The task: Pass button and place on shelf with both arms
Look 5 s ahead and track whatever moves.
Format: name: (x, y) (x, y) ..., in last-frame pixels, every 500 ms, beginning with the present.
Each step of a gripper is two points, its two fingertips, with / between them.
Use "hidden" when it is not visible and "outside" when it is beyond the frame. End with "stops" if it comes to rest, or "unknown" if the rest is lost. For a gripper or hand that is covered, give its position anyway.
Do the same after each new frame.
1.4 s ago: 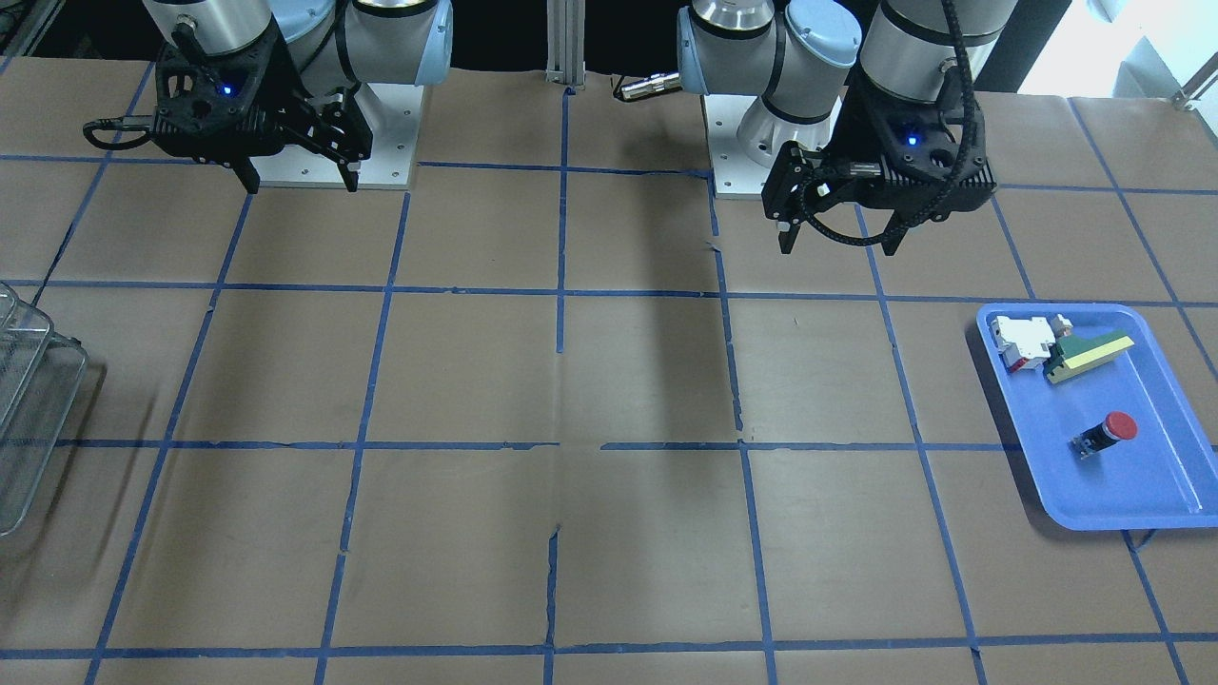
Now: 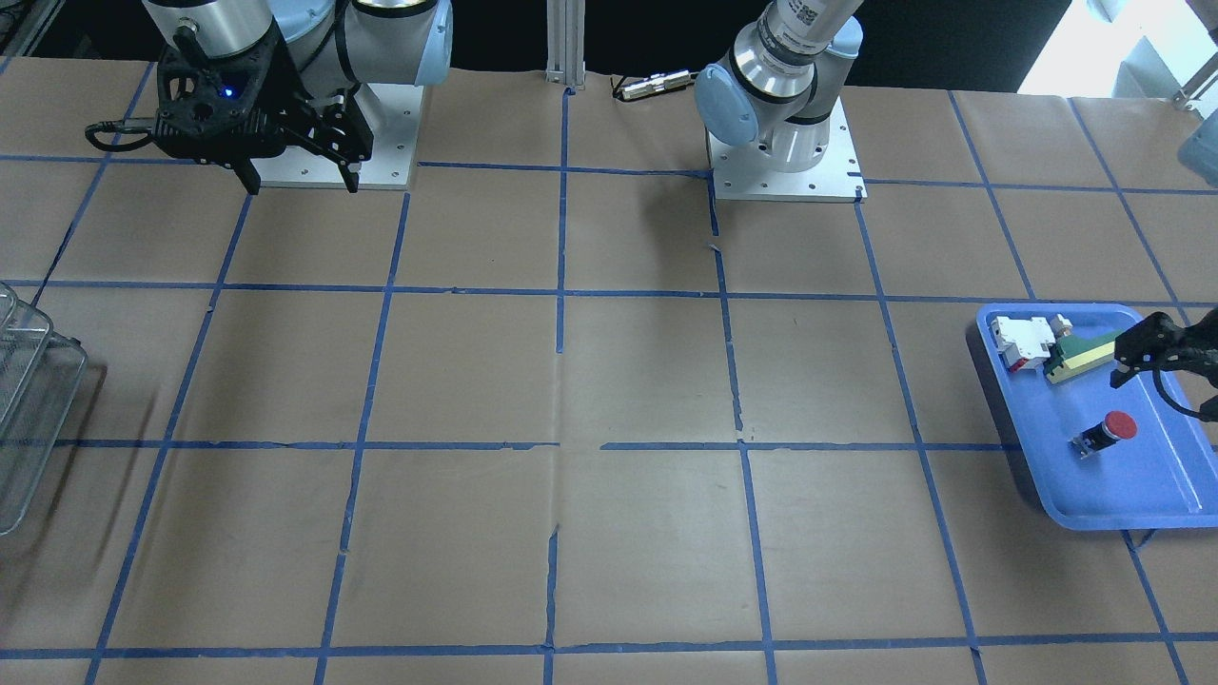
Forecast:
red-capped push button: (1106, 434) (1106, 434) (1106, 434) (1098, 423) (1083, 403) (1038, 376) (919, 335) (753, 282) (628, 241) (569, 219) (553, 204)
robot's left gripper: (1194, 406)/(1112, 376) (1187, 435)/(1116, 393) (1147, 442)/(1084, 397) (1129, 438)/(1089, 407) (1127, 420)/(1100, 399) (1054, 376)/(1028, 355) (888, 317)/(866, 294) (727, 269)/(710, 243) (630, 241)/(618, 212) (581, 223)/(567, 196) (570, 204)/(559, 176)
robot's right gripper: (351, 188)/(262, 190) (351, 188)/(262, 189) (352, 187)/(262, 189) (353, 188)/(264, 190) (333, 197)/(248, 186) (334, 222)/(270, 200) (388, 236)/(356, 201) (385, 259)/(389, 207) (393, 264)/(418, 203) (401, 273)/(430, 209) (411, 267)/(437, 210)

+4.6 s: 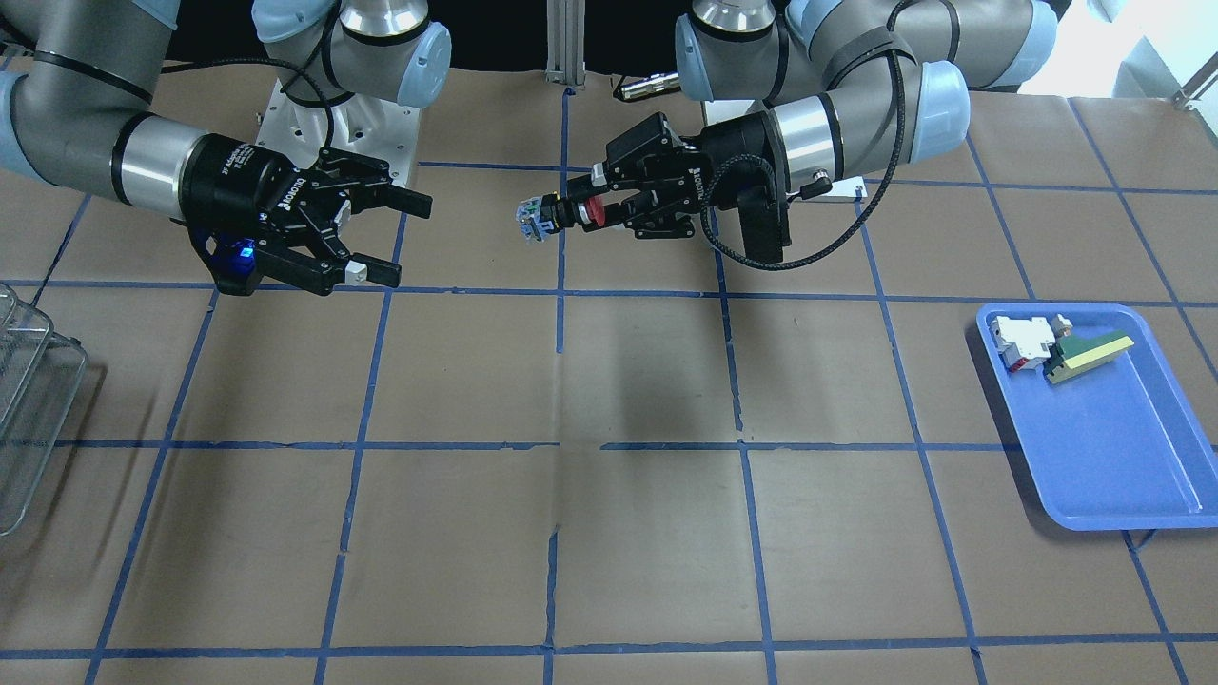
red-capped push button: (560, 215) (551, 202) (543, 192) stops
robot's left gripper: (578, 219)/(565, 192) (570, 204)/(558, 176) (558, 195)/(547, 167) stops
robot's right gripper: (402, 273)/(430, 210) (415, 265)/(440, 209) (454, 231)/(469, 182) (469, 227)/(482, 171) (480, 225)/(488, 166) (506, 212)/(508, 155) stops

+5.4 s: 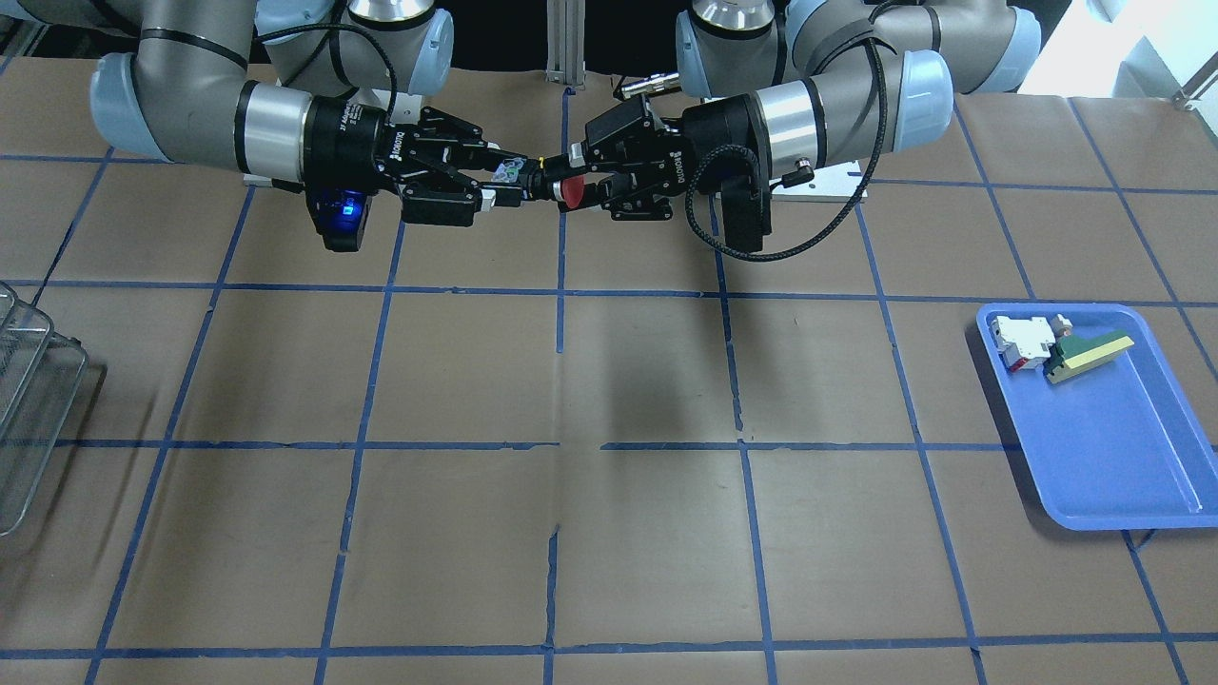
red-capped push button: (539, 185) (533, 187) (526, 189) (435, 204) (259, 233) (84, 261) hidden hidden hidden hidden hidden
robot's left gripper: (552, 198)/(540, 171) (552, 199)/(540, 172) (565, 208)/(542, 159) (622, 249)/(594, 194) (755, 329)/(709, 305) (880, 306)/(810, 308) (904, 256)/(809, 257) (898, 252)/(804, 244) stops
robot's right gripper: (521, 203)/(523, 161) (526, 194)/(527, 167) (521, 197)/(522, 172) (473, 218)/(476, 192) (318, 262)/(317, 241) (94, 276)/(76, 260) outside outside outside outside outside

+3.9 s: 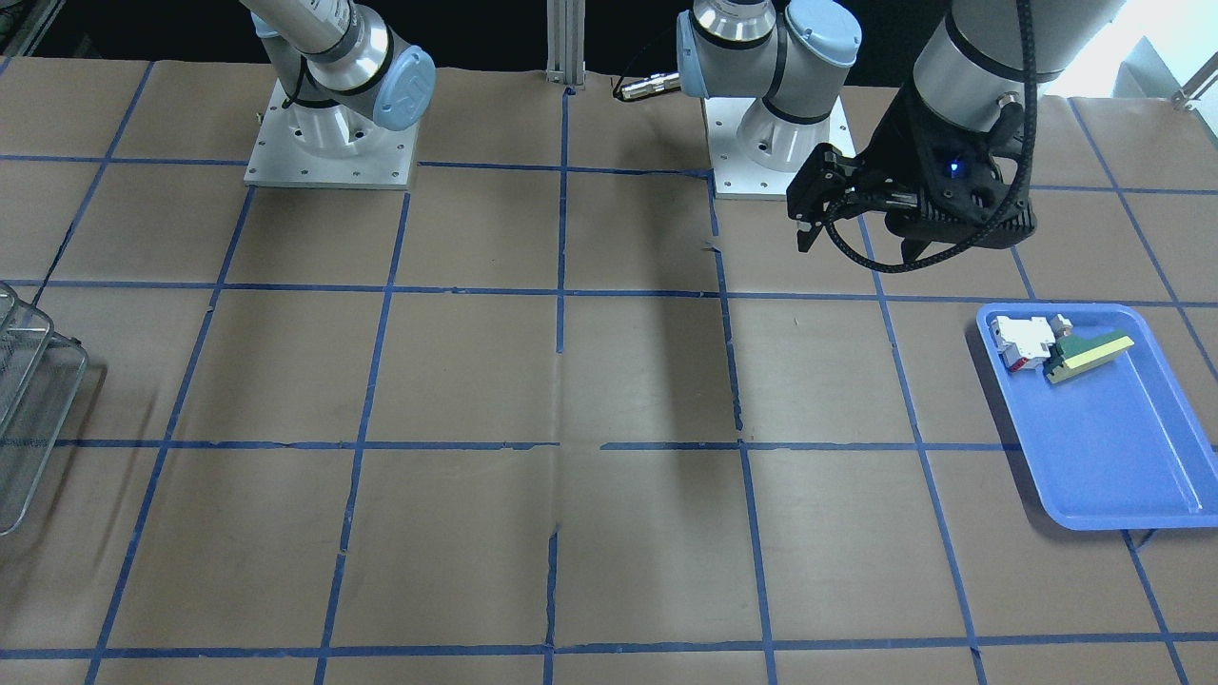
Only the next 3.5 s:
robot's right gripper: outside outside outside outside (125, 303)/(21, 287) (306, 227)/(211, 210) (349, 196)/(260, 179) (347, 206)/(259, 194)

